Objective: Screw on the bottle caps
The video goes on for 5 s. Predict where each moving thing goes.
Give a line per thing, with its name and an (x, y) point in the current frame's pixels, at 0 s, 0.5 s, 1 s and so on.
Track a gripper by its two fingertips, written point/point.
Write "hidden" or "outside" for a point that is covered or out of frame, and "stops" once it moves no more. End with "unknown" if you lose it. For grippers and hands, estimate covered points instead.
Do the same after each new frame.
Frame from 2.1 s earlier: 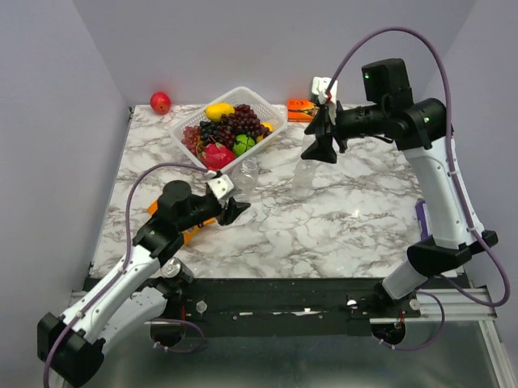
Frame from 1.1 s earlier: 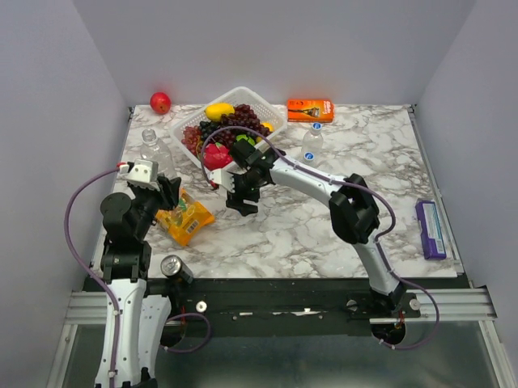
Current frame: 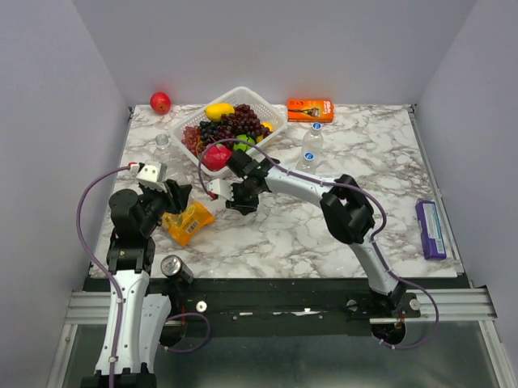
clear plastic bottle: (169, 163) (230, 196) (259, 229) (261, 228) (261, 227) (260, 227) (257, 225) (254, 223) (255, 222) (256, 222) (252, 217)
blue and white bottle cap: hidden (278, 195) (286, 207) (284, 214) (281, 216) (276, 214) (271, 212) (267, 208) (268, 208) hidden hidden
robot's left gripper: (178, 180)/(191, 184) (231, 205)/(238, 216) (263, 227)/(266, 241) (266, 228)/(269, 242) (266, 226)/(269, 240) (263, 227)/(267, 240) (261, 226)/(265, 240) (262, 220)/(267, 233) (262, 221)/(267, 235) (262, 223)/(267, 236) (260, 219)/(266, 232)
robot's right gripper: (243, 213)/(243, 207) (278, 200)/(277, 191) (286, 212)/(284, 202) (285, 216)/(282, 207) (283, 225)/(279, 216) (279, 214)/(276, 205) (275, 221)/(272, 211) (278, 225)/(273, 205) (284, 216)/(282, 184) (268, 221)/(260, 188) (274, 231)/(263, 199)

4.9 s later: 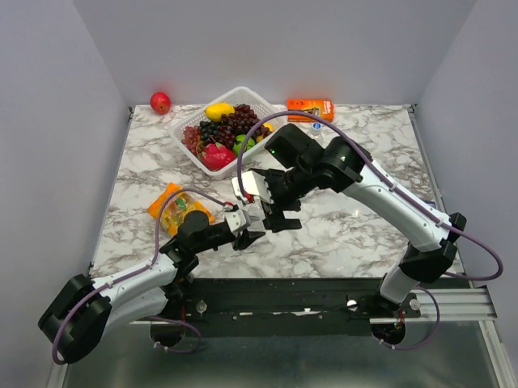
robot's left gripper: (260, 219)/(266, 232) (258, 217)/(264, 229) (256, 214)/(262, 226) (257, 217)/(262, 229) (257, 217)/(263, 229) (257, 217)/(263, 230) (257, 218)/(262, 231) (256, 218)/(261, 231) (255, 216)/(260, 229) (252, 213)/(258, 225) (246, 211)/(254, 222)
robot's right gripper: (272, 230)/(262, 198) (282, 230)/(274, 198) (293, 231)/(287, 199) (280, 203)/(277, 172) (267, 214)/(260, 187) (264, 209)/(259, 188) (263, 203)/(260, 191) (263, 211)/(260, 200) (263, 214)/(260, 203) (261, 208)/(261, 197) (258, 201)/(260, 192)

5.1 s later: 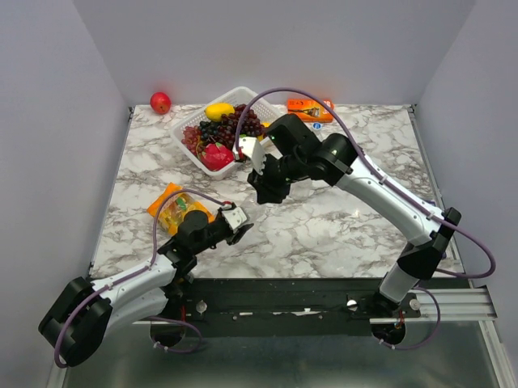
clear plastic bottle: (248, 211) (248, 206) (257, 210) (261, 218) (262, 222) (262, 223) (260, 219) (249, 198) (243, 186) (255, 197) (263, 219)
blue and white bottle cap: hidden hidden (271, 196) hidden hidden hidden hidden hidden hidden (265, 176) hidden
robot's left gripper: (246, 211)/(254, 222) (249, 208)/(256, 219) (256, 215)/(261, 227) (261, 220)/(264, 233) (261, 223)/(264, 237) (263, 224)/(265, 237) (261, 222)/(263, 236) (242, 198)/(251, 208) (233, 195)/(244, 203) (253, 210)/(259, 223) (260, 221)/(261, 235)
robot's right gripper: (258, 201)/(260, 192) (258, 202)/(262, 183) (281, 200)/(280, 171) (291, 220)/(278, 194) (290, 227)/(277, 208) (287, 224)/(277, 211) (280, 219)/(275, 210) (258, 184)/(259, 176) (247, 176)/(254, 164) (289, 198)/(288, 169) (287, 221)/(277, 203)

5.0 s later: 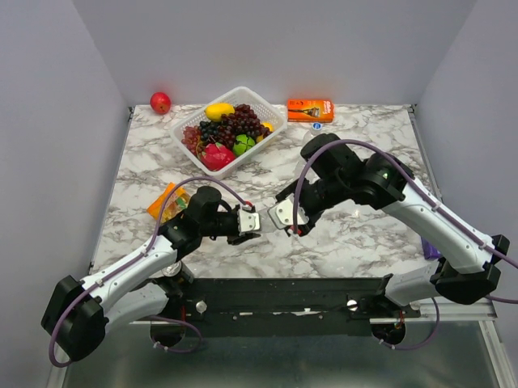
clear plastic bottle: (263, 221) (263, 220) (255, 203) (252, 191) (254, 192) (255, 194) (256, 196) (252, 190) (260, 201) (261, 210) (259, 208)
blue and white bottle cap: hidden hidden hidden hidden (274, 183) hidden hidden hidden (278, 195) (278, 206) (275, 201)
robot's left gripper: (260, 221)/(261, 235) (261, 221)/(262, 235) (241, 197)/(249, 209) (225, 182)/(233, 193) (248, 200)/(253, 213) (255, 207)/(259, 221) (252, 201)/(258, 214) (234, 190)/(243, 200) (246, 199)/(252, 211) (254, 207)/(259, 220) (252, 208)/(259, 221)
robot's right gripper: (287, 220)/(277, 204) (285, 220)/(277, 210) (266, 189)/(266, 180) (256, 182)/(263, 173) (289, 212)/(284, 187) (280, 210)/(273, 194) (274, 199)/(272, 189) (264, 183)/(267, 179) (278, 195)/(274, 172) (283, 216)/(275, 199) (275, 206)/(272, 196)

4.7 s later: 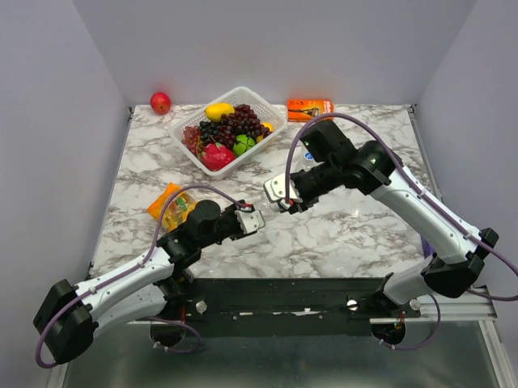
clear plastic bottle: (261, 210) (258, 207) (262, 206) (265, 206) (270, 207) (275, 209) (276, 210) (276, 212) stops
robot's left gripper: (254, 207)/(259, 221) (251, 207)/(257, 219) (242, 206)/(254, 233) (243, 208)/(255, 235) (261, 191)/(274, 216) (280, 197)/(288, 217) (281, 197)/(290, 218) (280, 198)/(291, 220) (276, 197)/(288, 220) (273, 200)/(285, 224) (271, 201)/(282, 224)
robot's right gripper: (280, 210)/(275, 200) (273, 203)/(271, 193) (280, 199)/(277, 190) (288, 193)/(285, 184) (288, 194)/(284, 185) (286, 197)/(283, 188) (283, 196)/(281, 188) (284, 204)/(282, 194) (282, 207)/(280, 194) (282, 209)/(278, 191) (281, 210)/(277, 185)

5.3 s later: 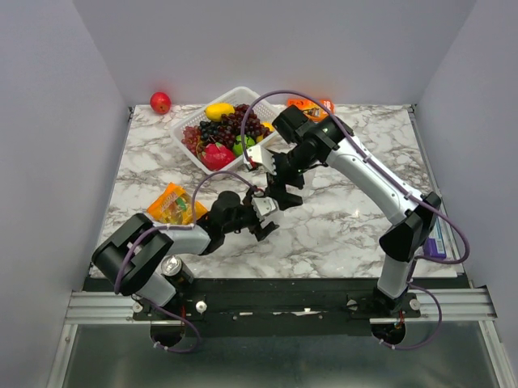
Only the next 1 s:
robot's left gripper: (268, 201)/(279, 225) (265, 202)/(273, 227) (243, 211)/(250, 237)
robot's right gripper: (280, 208)/(277, 182) (283, 197)/(281, 169) (290, 186)/(293, 156)

